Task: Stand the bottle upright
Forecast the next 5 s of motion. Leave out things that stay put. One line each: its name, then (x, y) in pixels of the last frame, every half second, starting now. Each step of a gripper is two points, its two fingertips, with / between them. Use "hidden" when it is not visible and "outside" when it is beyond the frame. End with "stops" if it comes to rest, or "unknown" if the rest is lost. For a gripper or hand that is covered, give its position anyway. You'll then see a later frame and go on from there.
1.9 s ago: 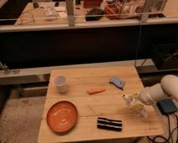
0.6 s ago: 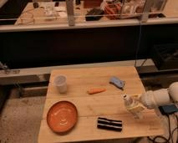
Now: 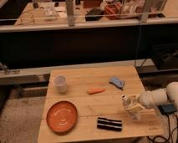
clear plastic bottle with white cap: (131, 108) (130, 107) (130, 106) (130, 105) (129, 104) (129, 103) (129, 102) (128, 102) (127, 101) stops
robot's right gripper: (127, 107)/(127, 109) (126, 107)/(127, 108) (126, 106)/(126, 108) (126, 105)/(126, 106) (125, 104)/(125, 105) (125, 103)/(125, 104) (124, 103)/(124, 104) (124, 102)/(124, 103) (123, 101)/(123, 102) stops

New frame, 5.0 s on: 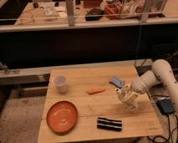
clear plastic bottle with white cap: (127, 100) (123, 96) (121, 94) (119, 94) (118, 94) (117, 95) (116, 95) (116, 95) (116, 95) (115, 97) (115, 97)
robot's right gripper: (122, 100)/(123, 101) (120, 97)/(120, 99) (117, 94)/(117, 95) (116, 94)/(116, 95) (116, 95)/(116, 96) (115, 94)/(115, 95) (115, 94)/(114, 95) (115, 94)/(114, 95) (114, 94)/(114, 95) (114, 95)/(114, 97) (114, 96)/(113, 97)

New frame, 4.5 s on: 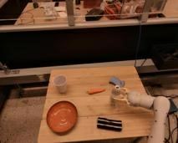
robot's right gripper: (114, 95)/(114, 97) (114, 96)/(113, 97) (114, 96)/(113, 98) (114, 92)/(112, 103) (116, 89)/(113, 107) (117, 90)/(114, 107) (120, 89)/(118, 107) (124, 90)/(124, 109) stops

